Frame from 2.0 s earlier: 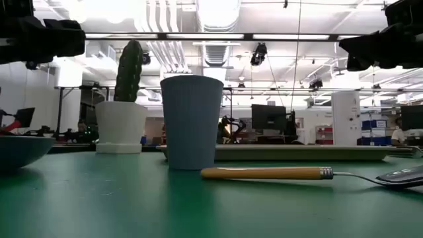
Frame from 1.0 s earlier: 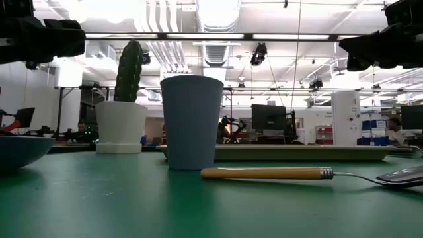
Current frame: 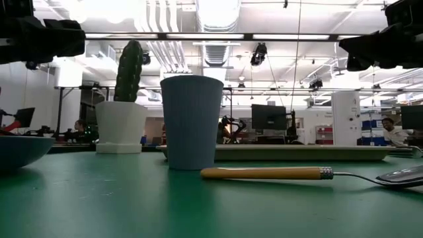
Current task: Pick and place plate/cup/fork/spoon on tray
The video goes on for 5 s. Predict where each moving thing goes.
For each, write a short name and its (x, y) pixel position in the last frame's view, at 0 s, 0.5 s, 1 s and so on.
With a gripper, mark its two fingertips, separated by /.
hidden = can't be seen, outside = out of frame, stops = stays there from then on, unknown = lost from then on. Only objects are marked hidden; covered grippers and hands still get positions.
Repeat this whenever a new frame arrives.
blue ribbed cup: (192, 122) (192, 122) (192, 122) (192, 122) (192, 122) (192, 122) (192, 122) (192, 122) (192, 122) (192, 122) (190, 112)
robot's left gripper: (81, 37)/(81, 37) (81, 37)/(81, 37) outside outside outside outside outside outside stops
robot's right gripper: (343, 53)/(343, 53) (343, 53)/(343, 53) (340, 38)/(340, 38) (333, 40)/(333, 40) (310, 33)/(310, 33) (262, 25)/(262, 25) (216, 44)/(216, 44) (189, 52)/(189, 52) (185, 65)/(185, 67) (182, 90)/(183, 97) (182, 101)/(182, 102)

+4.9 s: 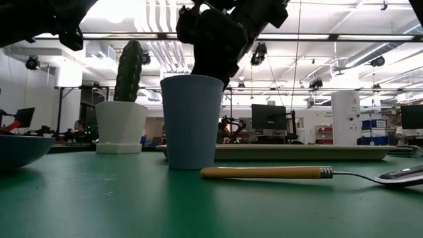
blue ribbed cup: (192, 122) (184, 75) (208, 108) (212, 123) (210, 129) (199, 130) (194, 131) stops
robot's right gripper: (182, 102)/(183, 104) (179, 70)/(179, 70) (211, 100)/(211, 100) (219, 114)/(219, 114) (218, 126)/(219, 126) (216, 115)/(222, 117) (206, 92)/(210, 95) (217, 60)/(218, 67) (275, 66)/(269, 75) (177, 43)/(176, 51) (80, 43)/(80, 49)

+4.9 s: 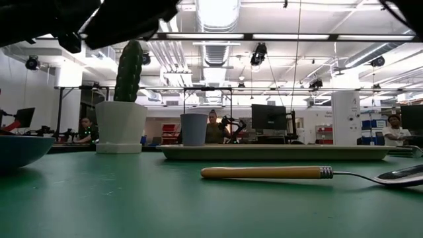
blue plate: (17, 152) (17, 152) (17, 152) (25, 155) (36, 134) (63, 77) (151, 63) (236, 57) (260, 94) (275, 127) (272, 143)
robot's right gripper: (96, 38)/(97, 44) (25, 95)/(24, 95) outside outside (2, 95)/(2, 95) (100, 33)/(100, 33) (185, 0)/(185, 0) (249, 24)/(249, 24) (269, 79)/(269, 79) (265, 117)/(265, 117) (256, 143)/(256, 143)

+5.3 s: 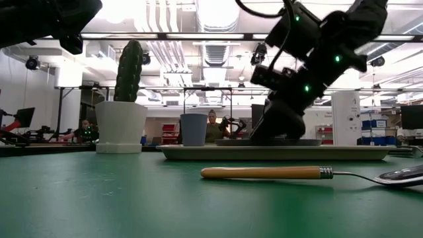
spoon with wooden handle: (316, 175) (316, 175) (316, 175) (316, 175) (316, 175) (316, 175) (316, 175) (316, 175) (314, 174) (292, 131) (238, 78)
robot's left gripper: (100, 5)/(100, 5) (100, 5)/(100, 5) outside outside outside (262, 17)/(262, 17) (310, 91)/(310, 91) (310, 138)/(323, 132) (292, 171)/(302, 172) (286, 145)/(289, 144) (223, 61)/(226, 59)
robot's right gripper: (249, 140)/(251, 137) (254, 83)/(253, 88) (279, 39)/(274, 43) (316, 16)/(312, 18) outside outside outside outside outside outside outside

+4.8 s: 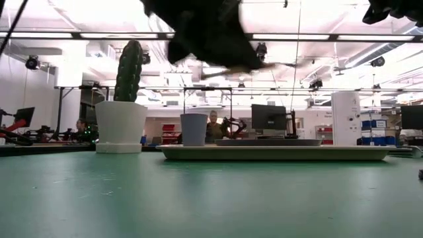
spoon with wooden handle: (266, 67) (197, 95) (196, 127) (189, 138) (188, 143) stops
robot's left gripper: (257, 66)/(260, 64) (203, 97)/(207, 94) (194, 132)/(198, 130) (188, 139)/(192, 137) (187, 139)/(193, 137) (190, 139)/(196, 136) (206, 136)/(212, 133) (215, 116)/(218, 115) (207, 140)/(207, 140) (202, 149)/(214, 147) (197, 156)/(206, 155)

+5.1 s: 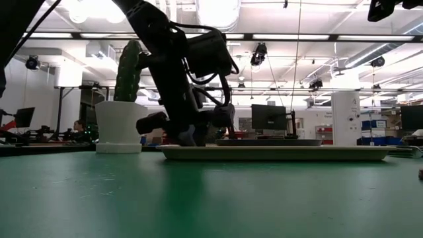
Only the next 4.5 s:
spoon with wooden handle: (188, 145) (190, 143) (193, 140) (191, 142) (190, 145) (189, 145) (192, 143) (200, 138) hidden hidden
robot's left gripper: (199, 156)/(204, 155) (196, 145)/(197, 145) (195, 120)/(195, 120) (197, 129)/(198, 129) (204, 138)/(204, 138) (200, 141)/(201, 141) (209, 132)/(209, 132) (213, 134)/(213, 134) (210, 145)/(210, 145) (208, 147)/(208, 147)

